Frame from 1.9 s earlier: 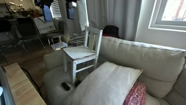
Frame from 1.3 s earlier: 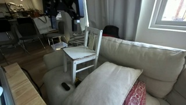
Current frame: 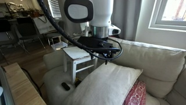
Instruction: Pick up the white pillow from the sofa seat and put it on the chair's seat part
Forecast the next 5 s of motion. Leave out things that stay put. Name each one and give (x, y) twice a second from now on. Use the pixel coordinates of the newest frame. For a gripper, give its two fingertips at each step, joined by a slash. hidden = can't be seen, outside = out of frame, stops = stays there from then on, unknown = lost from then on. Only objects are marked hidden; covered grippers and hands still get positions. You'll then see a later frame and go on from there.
white pillow: (103, 88) (103, 88) (103, 88) (103, 88) (103, 88) (103, 88) (102, 88) (100, 87) (99, 83) (108, 75) (119, 66)
gripper: (105, 63)/(92, 59) (106, 66)/(93, 61) (116, 77)/(104, 70) (120, 86)/(108, 78) (124, 92)/(113, 83) (121, 94)/(113, 87) (118, 92)/(116, 90) (117, 86)/(117, 86) (112, 70)/(112, 70) (112, 56)/(112, 56) (117, 39)/(117, 39)

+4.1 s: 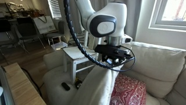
white pillow: (99, 82) (110, 74) (121, 65) (129, 57) (108, 51) (86, 45) (73, 43) (73, 45) (73, 48) (99, 54) (126, 60)
gripper: (111, 68)/(111, 68) (113, 54)/(113, 54) (117, 36)/(117, 36) (114, 15)/(114, 15) (101, 11)/(101, 11) (93, 10)/(93, 10) (87, 10)/(87, 10) (83, 10)/(83, 10) (100, 1)/(100, 1) outside outside

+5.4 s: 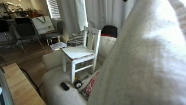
white pillow: (147, 64) (125, 67) (109, 64) (95, 57) (90, 49) (86, 40) (86, 35) (86, 34) (87, 37) (88, 40) (89, 41)
gripper: outside (113, 19)/(113, 19) (90, 13)/(90, 13) (84, 14)/(84, 14) (77, 19)/(77, 19) (73, 13)/(73, 13) (77, 10)/(77, 10) (81, 12)/(81, 12) (82, 14)/(82, 14) (82, 19)/(82, 19) (81, 21)/(81, 21)

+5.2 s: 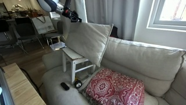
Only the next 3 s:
gripper: (81, 20)/(81, 21) (82, 15)/(81, 20) (82, 11)/(79, 18) (80, 5)/(72, 11) outside/(66, 4) outside outside

